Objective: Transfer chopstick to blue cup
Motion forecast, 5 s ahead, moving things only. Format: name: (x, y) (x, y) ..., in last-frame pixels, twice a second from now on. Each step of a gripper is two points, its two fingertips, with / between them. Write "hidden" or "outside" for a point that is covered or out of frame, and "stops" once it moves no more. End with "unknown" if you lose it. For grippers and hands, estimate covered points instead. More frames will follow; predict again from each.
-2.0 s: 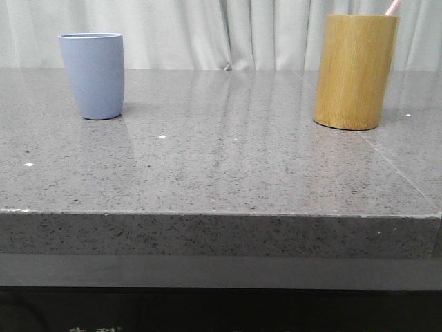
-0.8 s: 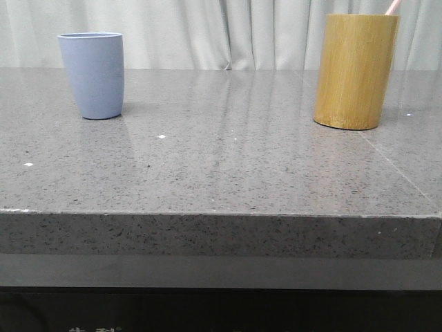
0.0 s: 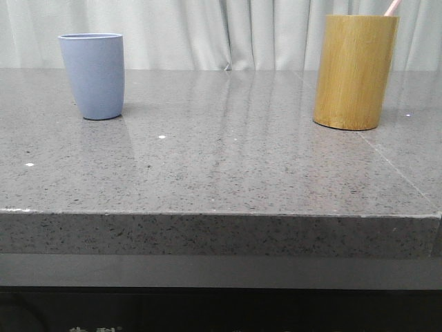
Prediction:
blue cup: (94, 75) (94, 75) (94, 75) (94, 75) (94, 75) (94, 75) (94, 75) (121, 61) (147, 47) (187, 47) (195, 72)
black gripper: outside outside outside outside outside (35, 18)/(80, 19) (55, 37)/(94, 37) (86, 29)/(113, 28) (117, 21)/(132, 19) (158, 22)/(167, 21) (168, 45)/(179, 44)

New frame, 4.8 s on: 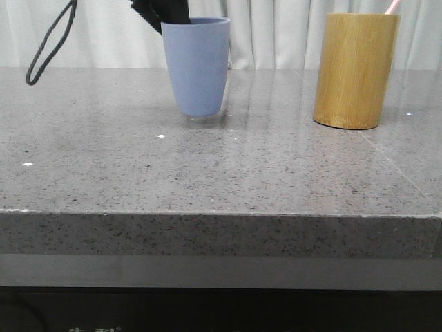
blue cup: (198, 65) (193, 82) stops
pink chopstick: (374, 37) (374, 37) (374, 37) (374, 37) (374, 37) (374, 37) (370, 31) (363, 15) (357, 3) hidden (196, 25)
black gripper: (169, 39)/(180, 37) (166, 54)/(178, 53) outside outside outside outside outside outside outside outside outside

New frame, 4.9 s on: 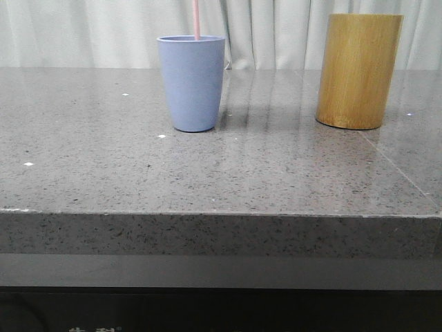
pink chopstick: (196, 22) (194, 33) (192, 41) stops

